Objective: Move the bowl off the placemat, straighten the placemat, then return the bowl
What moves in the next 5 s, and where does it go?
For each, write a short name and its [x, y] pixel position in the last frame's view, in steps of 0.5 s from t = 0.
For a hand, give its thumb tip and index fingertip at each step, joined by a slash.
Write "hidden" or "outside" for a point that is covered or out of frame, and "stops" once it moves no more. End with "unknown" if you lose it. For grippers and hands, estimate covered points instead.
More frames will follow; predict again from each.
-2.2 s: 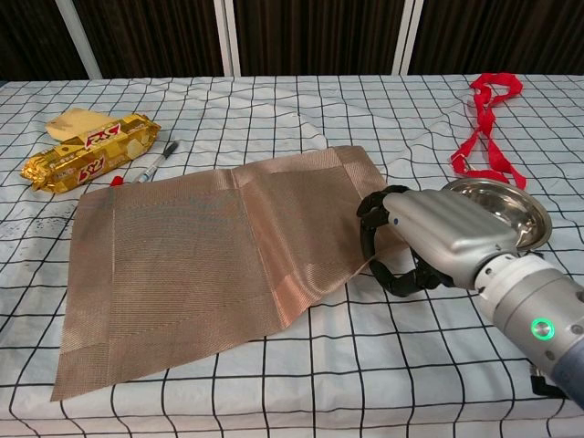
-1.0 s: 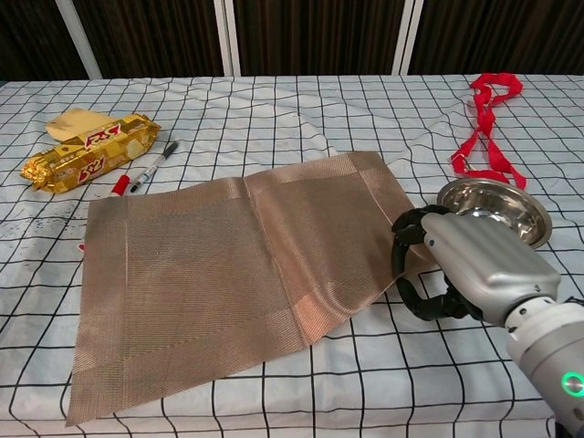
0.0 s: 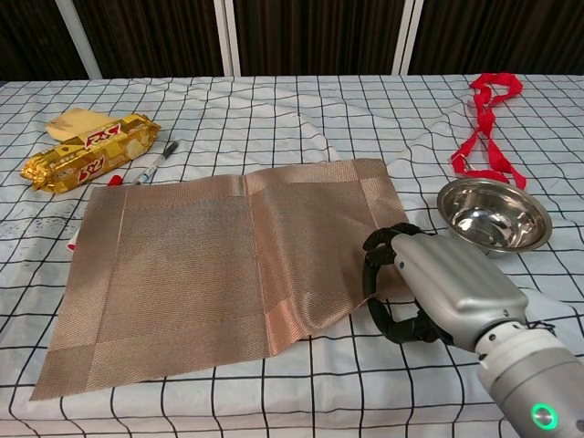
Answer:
left robot hand: outside outside outside outside outside [58, 179]/[120, 95] [144, 217]/[203, 150] [211, 248]/[265, 194] [236, 259]/[279, 207] [245, 269]/[284, 216] [242, 269]/[285, 221]
right robot hand: [372, 301]/[370, 294] [372, 305]/[362, 284] [388, 306]/[370, 227] [479, 239]/[462, 123] outside outside outside outside outside outside outside

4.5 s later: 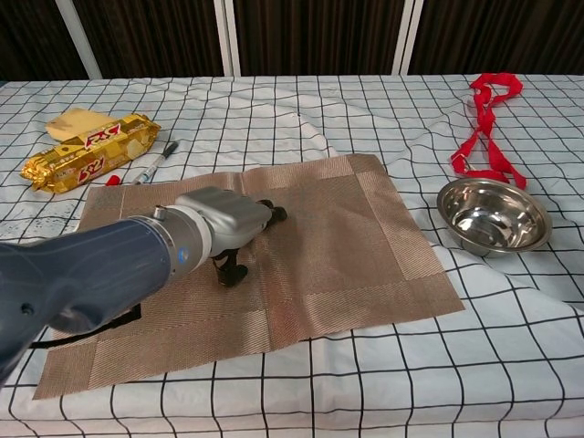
brown woven placemat: [243, 265] [244, 266] [245, 267] [245, 267] [254, 271] [263, 278] stops
left robot hand: [245, 269]/[284, 216] [242, 269]/[285, 221] [236, 268]/[286, 223] [229, 266]/[287, 225] [232, 266]/[296, 235] [241, 272]/[306, 241] [251, 275]/[308, 238] [253, 278]/[309, 238] [231, 261]/[305, 184] outside outside

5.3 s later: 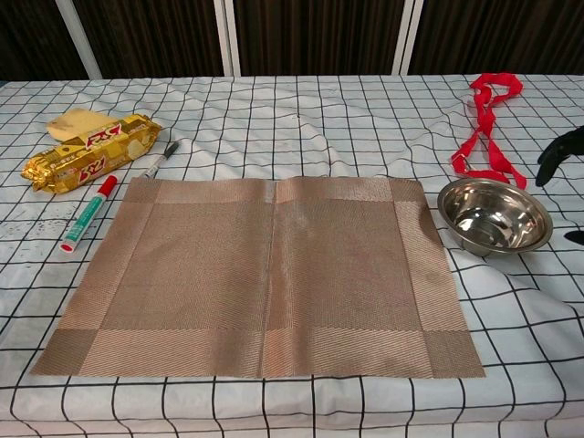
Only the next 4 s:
steel bowl: [494, 217] [494, 217] [495, 216] [493, 203] [471, 178] [387, 188] [299, 225] [286, 238] [286, 238]
right robot hand: [566, 235]/[539, 183] [518, 263]/[497, 215] [502, 261]/[490, 226] [487, 246]/[491, 230] [461, 227]/[471, 210] [384, 243]/[391, 225] [317, 275]/[309, 248] [380, 264]/[339, 185] [522, 220]/[478, 102]

